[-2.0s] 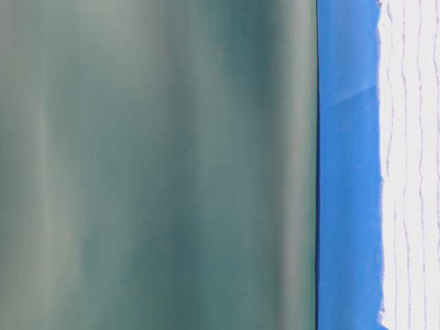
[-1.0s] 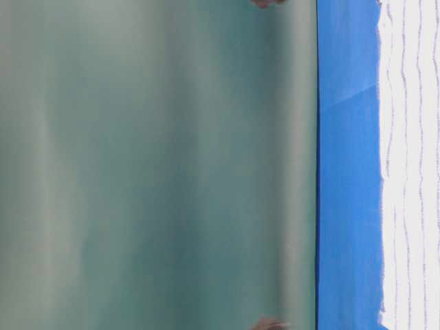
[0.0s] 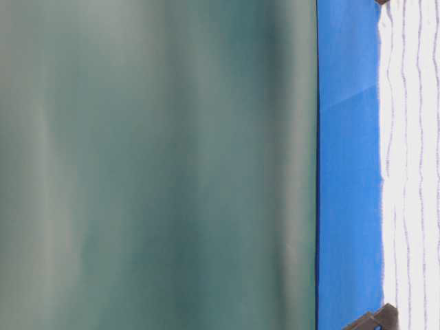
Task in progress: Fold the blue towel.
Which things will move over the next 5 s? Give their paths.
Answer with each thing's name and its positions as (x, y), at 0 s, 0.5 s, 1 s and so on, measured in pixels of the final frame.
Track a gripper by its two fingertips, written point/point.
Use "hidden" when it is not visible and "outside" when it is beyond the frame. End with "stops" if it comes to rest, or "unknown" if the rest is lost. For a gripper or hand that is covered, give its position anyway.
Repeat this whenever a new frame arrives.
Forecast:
white towel with blue stripes: (423, 168) (422, 167) (418, 166) (405, 164) (399, 164) (406, 162) (423, 162) hidden hidden hidden hidden
left gripper: (395, 308)/(372, 315) (390, 305)/(382, 305) (381, 307)/(377, 305) (350, 314)/(346, 311) (340, 311)/(335, 308) outside outside outside outside outside outside
right gripper: (383, 3)/(361, 0) (385, 3)/(377, 1) (374, 3)/(369, 2) (329, 3)/(325, 2) (326, 2)/(322, 1) outside outside outside outside outside outside

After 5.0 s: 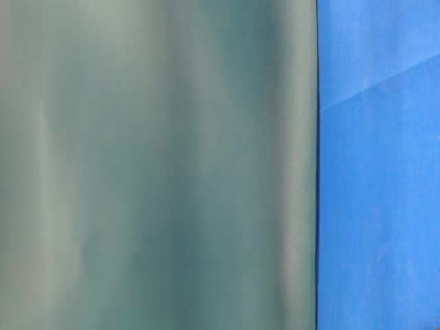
white towel with blue stripes: hidden (439, 19) (422, 153) (386, 162) (372, 184) (368, 95) (361, 50) (378, 58) (389, 76) (394, 111) (399, 154)
left gripper: outside outside outside outside (278, 236)/(273, 232) (293, 61)/(286, 59) (284, 2)/(277, 2) (319, 6)/(312, 5) (349, 21)/(342, 20) (379, 94)/(374, 92) (413, 203)/(410, 201)
right gripper: outside outside outside outside (247, 55)/(243, 54) (234, 97)/(231, 96) (232, 93)/(229, 92) (267, 109)/(264, 107) (288, 131)/(284, 129) (300, 160)/(296, 159) (312, 192)/(308, 192)

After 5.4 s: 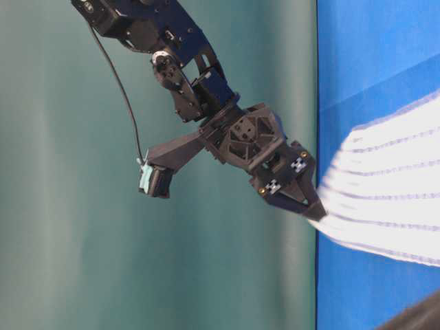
white towel with blue stripes: (402, 189) (409, 186) (409, 186) (409, 186) (409, 186) (408, 187) (403, 188) (395, 189) (385, 189) (368, 188) (378, 187)
left gripper: (439, 292)/(439, 289) (360, 315)/(353, 310) (283, 248)/(275, 245) (313, 235)/(306, 232) (344, 222)/(339, 220) (362, 215)/(358, 214) (354, 216)/(350, 214) (329, 211)/(325, 210) (302, 207)/(298, 205) (266, 205)/(262, 203) (302, 220)/(296, 217)
right gripper: (322, 217)/(318, 218) (271, 170)/(266, 171) (257, 105)/(252, 107) (297, 124)/(289, 121) (338, 144)/(326, 137) (360, 158)/(349, 152) (352, 163)/(348, 162) (337, 159)/(333, 159) (317, 154)/(313, 155) (280, 145)/(276, 145) (305, 137)/(300, 137)

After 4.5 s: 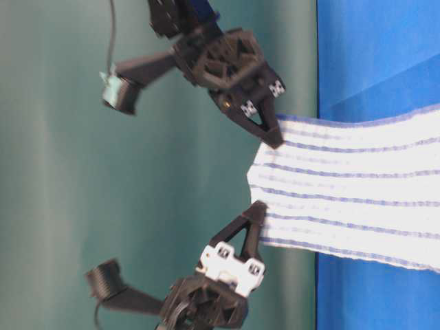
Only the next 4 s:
white towel with blue stripes: (368, 188) (377, 187) (399, 183) (415, 182) (420, 187) stops
left gripper: (265, 204)/(261, 202) (300, 219)/(295, 217) (362, 227)/(355, 225) (410, 240)/(401, 228) (430, 261)/(419, 231) (373, 286)/(362, 267) outside outside outside
right gripper: (279, 145)/(275, 146) (304, 137)/(299, 137) (359, 125)/(354, 125) (408, 117)/(393, 115) (429, 114)/(398, 109) (364, 95)/(330, 98) (242, 13)/(226, 40) outside outside

